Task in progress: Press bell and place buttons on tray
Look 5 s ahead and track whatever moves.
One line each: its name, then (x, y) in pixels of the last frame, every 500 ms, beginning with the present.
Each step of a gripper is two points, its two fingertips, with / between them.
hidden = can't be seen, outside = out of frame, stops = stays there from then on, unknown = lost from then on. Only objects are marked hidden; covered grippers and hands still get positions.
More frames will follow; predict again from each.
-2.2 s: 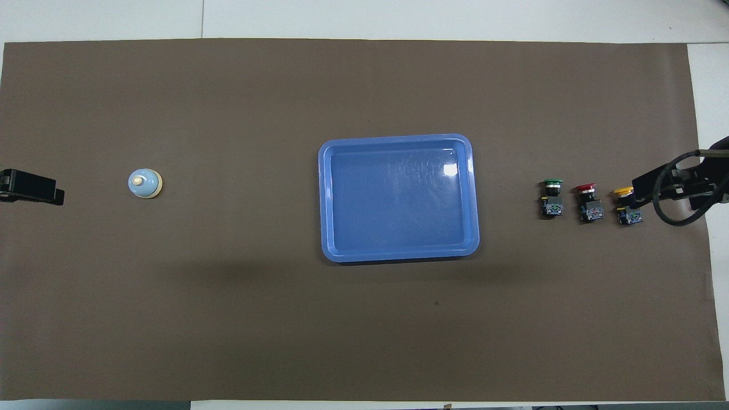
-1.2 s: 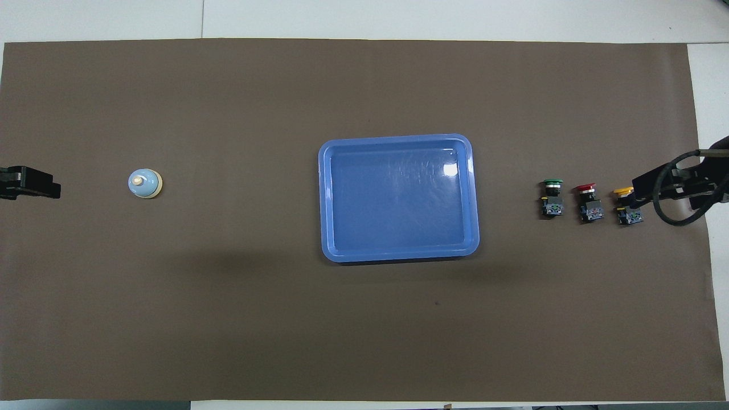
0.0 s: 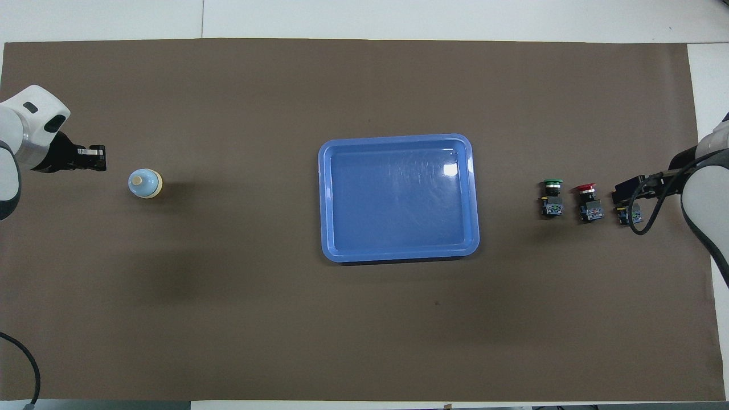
yellow push button: (628, 206) (628, 206) (626, 207) (624, 207) (603, 201) (513, 183) (445, 181) (427, 187) hidden hidden (439, 199)
robot's left gripper: (97, 163)/(97, 163) (117, 163)/(117, 163) (131, 169)/(131, 169) (131, 167)/(130, 167) (131, 168)/(131, 168) (135, 171)/(134, 171) (100, 161)/(99, 161) (44, 180)/(40, 181) (42, 198)/outside (44, 200)/outside (30, 207)/outside
robot's right gripper: (656, 192)/(615, 197) (643, 206)/(608, 213) (644, 206)/(610, 213) (633, 212)/(617, 216) (595, 196)/(577, 199) (492, 190)/(475, 192) (429, 191)/(412, 192) (434, 194)/(418, 194) (448, 206)/(431, 208) (462, 200)/(424, 203) (541, 184)/(498, 189)

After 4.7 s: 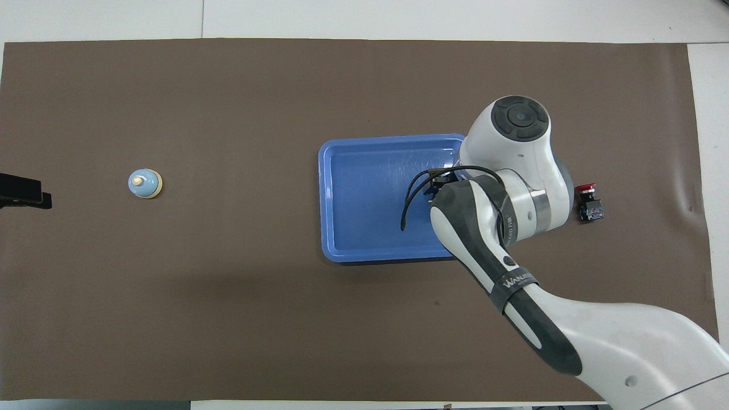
red push button: (589, 203) hidden (589, 203) (589, 203) (591, 201) (567, 182) (482, 175) hidden hidden (394, 189) (394, 189)
robot's left gripper: (40, 201)/outside (28, 210)/outside (26, 210)/outside (34, 209)/outside (14, 211)/outside stops
robot's right gripper: (476, 192)/(434, 194) (577, 185)/(535, 191) (618, 207)/(577, 209) (618, 209)/(579, 211) (604, 212)/(586, 213) (591, 198)/(573, 201) (485, 188)/(465, 190) (410, 186)/(392, 186) (406, 200)/(389, 199) (432, 193)/(397, 192) (543, 192)/(505, 193)

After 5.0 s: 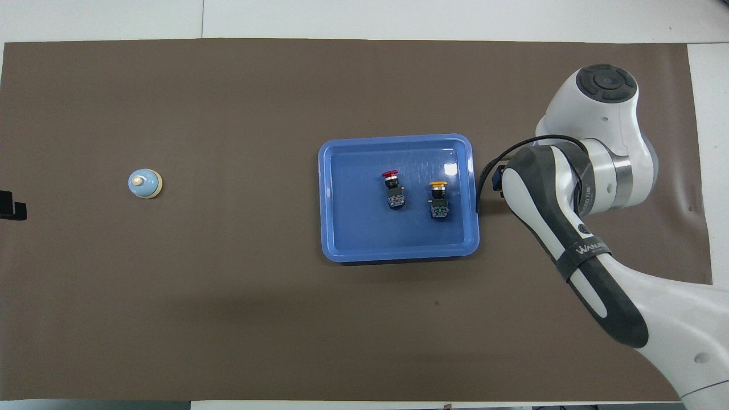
robot's right gripper: (542, 191)/(504, 193) (576, 190)/(539, 190) (576, 192)/(541, 193) (569, 200)/(534, 200) (555, 205)/(538, 205) (504, 181)/(485, 184) (365, 198)/(347, 201) (360, 194)/(343, 197) (374, 198)/(357, 200) (382, 197)/(349, 201) (479, 166)/(432, 166)

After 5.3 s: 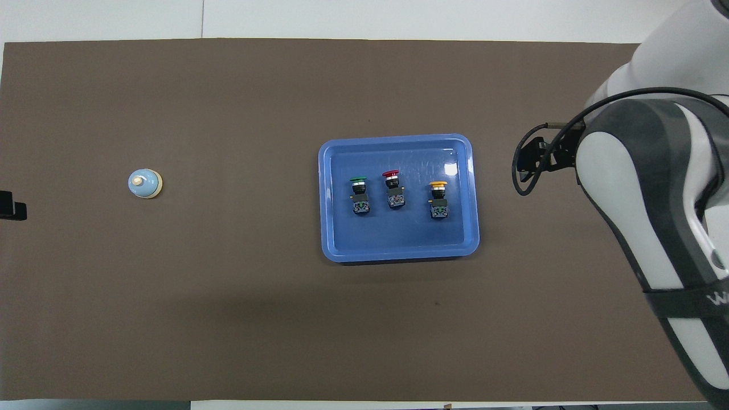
robot's left gripper: (14, 212)/outside (14, 212)/outside (14, 212)/outside (14, 212)/outside (12, 206)/outside (23, 195)/(6, 199) (77, 183)/(77, 183) (107, 178)/(107, 178) (113, 178)/(112, 178) (128, 179)/(128, 179) (133, 183)/(132, 183)
robot's right gripper: (575, 178)/(523, 176) (624, 204)/(568, 200) (650, 207)/(593, 202) (654, 205)/(596, 201) (668, 206)/(609, 200) (680, 212)/(621, 204) stops

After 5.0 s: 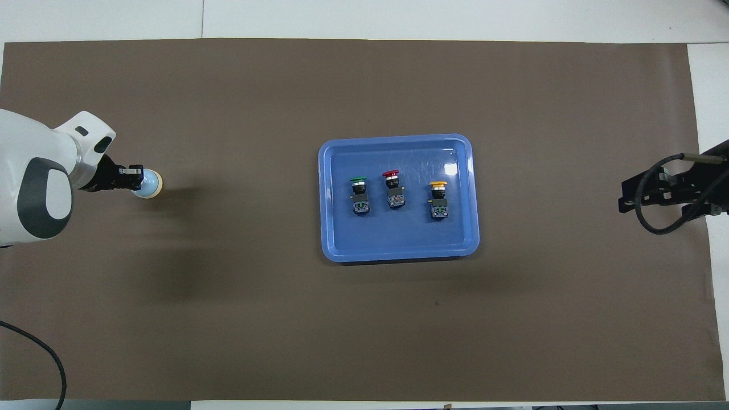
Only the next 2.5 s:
robot's left gripper: (133, 183)/(132, 183) (116, 180)/(115, 180) (35, 175)/(25, 176) (38, 191)/outside (44, 199)/outside (47, 203)/outside

